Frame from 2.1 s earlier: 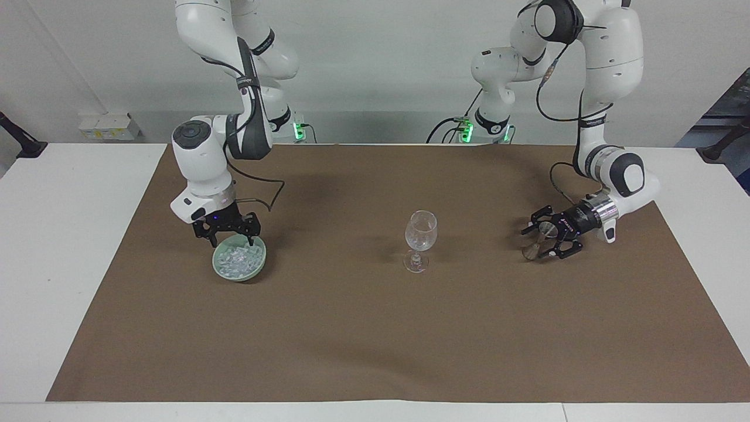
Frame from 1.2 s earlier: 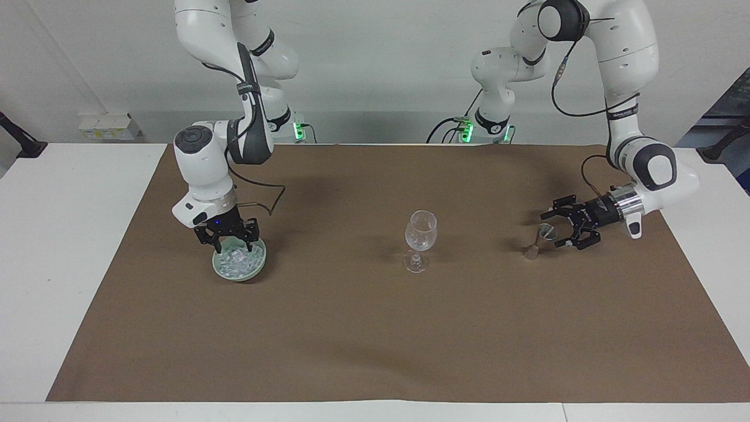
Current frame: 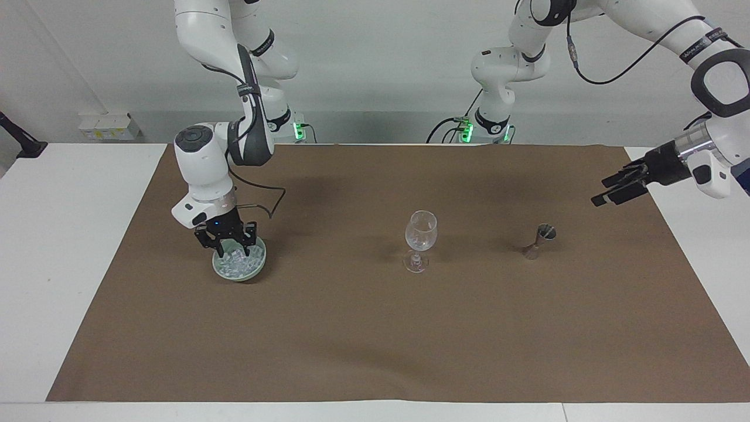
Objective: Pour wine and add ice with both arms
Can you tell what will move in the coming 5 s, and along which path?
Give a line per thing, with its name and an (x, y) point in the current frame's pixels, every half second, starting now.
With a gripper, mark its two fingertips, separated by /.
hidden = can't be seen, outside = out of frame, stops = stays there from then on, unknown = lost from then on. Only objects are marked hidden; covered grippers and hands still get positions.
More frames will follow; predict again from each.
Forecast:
clear ice cube: (236, 254) (236, 254) (235, 255) (230, 255) (221, 248) (217, 226) (226, 194) (267, 177) (318, 171) (368, 185) (390, 202)
robot's left gripper: (595, 201)/(605, 184) (588, 180)/(610, 169) (580, 147)/(615, 143) (558, 129)/(600, 127) (557, 141)/(598, 141) (568, 139)/(610, 140) stops
robot's right gripper: (223, 256)/(247, 254) (227, 258)/(245, 257) (230, 259)/(241, 258) (226, 261)/(237, 261) (216, 254)/(228, 254) (207, 229)/(219, 230) (218, 195)/(231, 196) (267, 177)/(280, 178) (312, 169)/(324, 169) (363, 188)/(376, 188) (385, 204)/(398, 204)

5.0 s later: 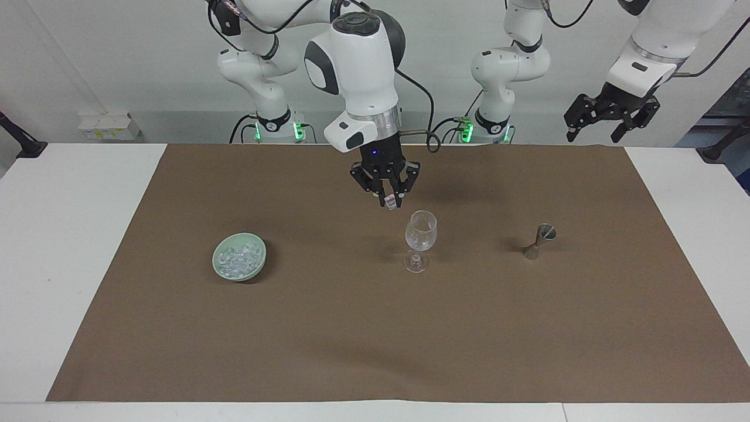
clear ice cube: (390, 202) (412, 210) (426, 215) (426, 218) (424, 219) (423, 219) (423, 222) (421, 235) (420, 243) stops
robot's right gripper: (385, 204)/(398, 204) (410, 210)/(423, 210) (422, 218)/(434, 217) (420, 222)/(432, 222) (419, 223)/(431, 222) (417, 222)/(428, 222) (415, 221)/(429, 221) (414, 221)/(429, 220) (413, 219)/(428, 219) (389, 206)/(407, 207) (314, 202)/(334, 207)

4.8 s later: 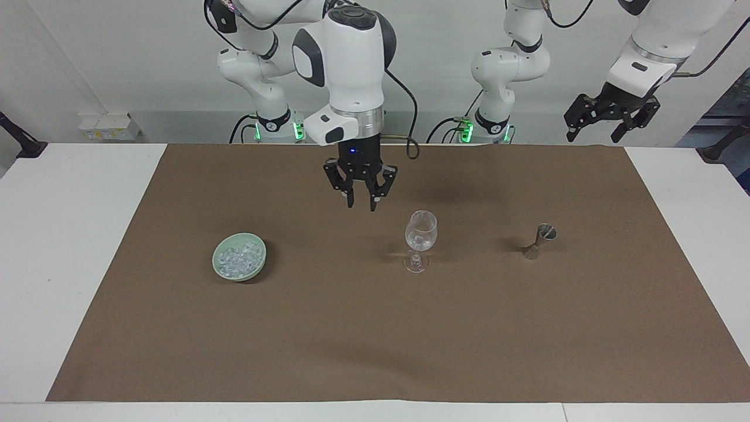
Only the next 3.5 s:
robot's right gripper: (352, 205)/(372, 208) (274, 180)/(295, 185) (234, 149)/(262, 156) (192, 143)/(233, 150) (187, 135)/(228, 142) stops

